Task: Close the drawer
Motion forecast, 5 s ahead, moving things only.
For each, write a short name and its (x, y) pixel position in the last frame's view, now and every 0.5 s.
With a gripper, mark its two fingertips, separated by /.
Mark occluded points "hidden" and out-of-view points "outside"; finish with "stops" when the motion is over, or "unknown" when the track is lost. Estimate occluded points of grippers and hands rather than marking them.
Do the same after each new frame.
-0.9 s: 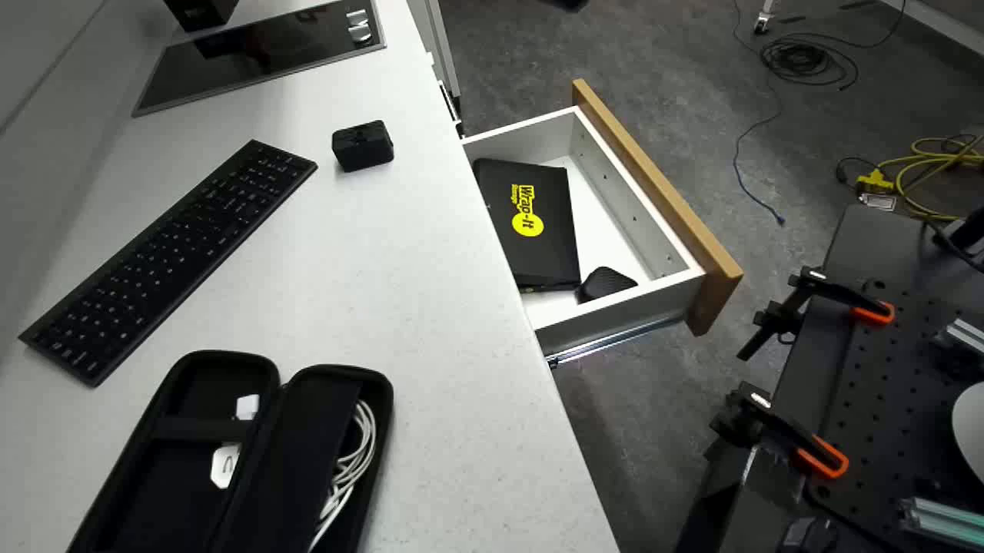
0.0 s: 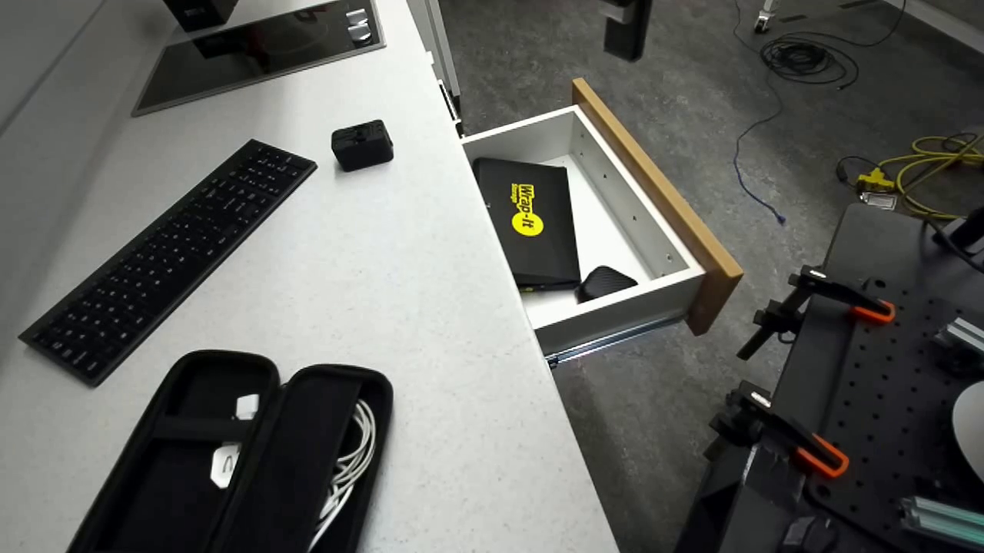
white drawer with wooden front: (587, 229) (587, 229) (587, 229) (587, 229) (587, 229) (587, 229) (587, 229) (579, 231) (538, 240) (510, 247) (509, 247)
black box with yellow logo: (526, 224) (526, 224) (526, 224) (526, 224) (526, 224) (526, 224) (526, 224) (517, 227) (477, 239) (450, 246) (449, 246)
small black rounded case: (606, 287) (606, 287) (606, 287) (606, 287) (606, 287) (606, 287) (606, 287) (597, 290) (553, 304) (523, 313) (522, 313)
robot gripper: (623, 58)/(710, 6) (687, 78)/(760, 32) (696, 84)/(768, 38) (702, 103)/(773, 68) (686, 117)/(753, 93) (672, 131)/(734, 111) (667, 150)/(728, 131) (634, 170)/(692, 155) (593, 180)/(649, 168) (579, 186)/(633, 170) (567, 188)/(621, 174)

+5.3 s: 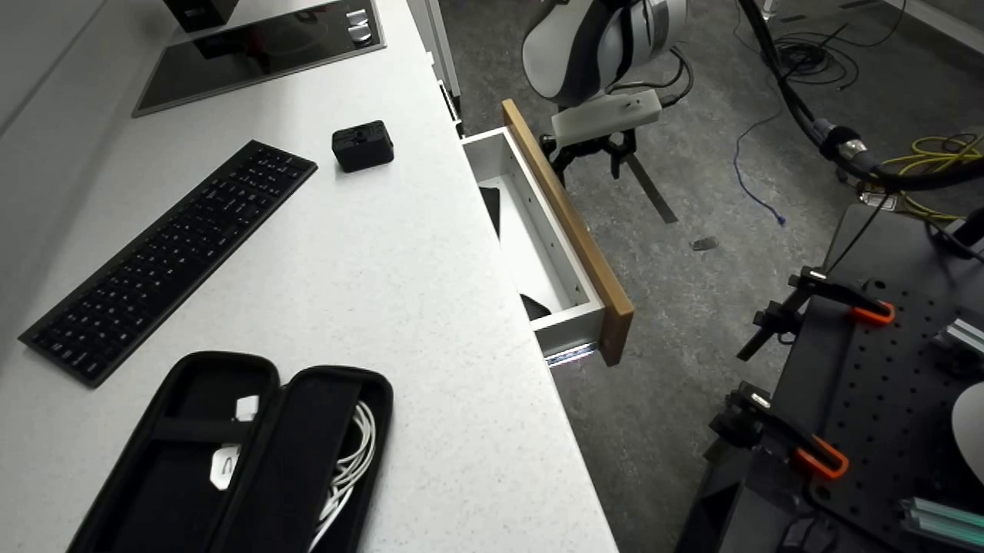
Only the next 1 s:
white drawer with wooden front: (509, 247) (475, 256) (421, 269)
robot gripper: (561, 189)/(615, 177) (532, 200)/(586, 191) (490, 215)/(544, 210)

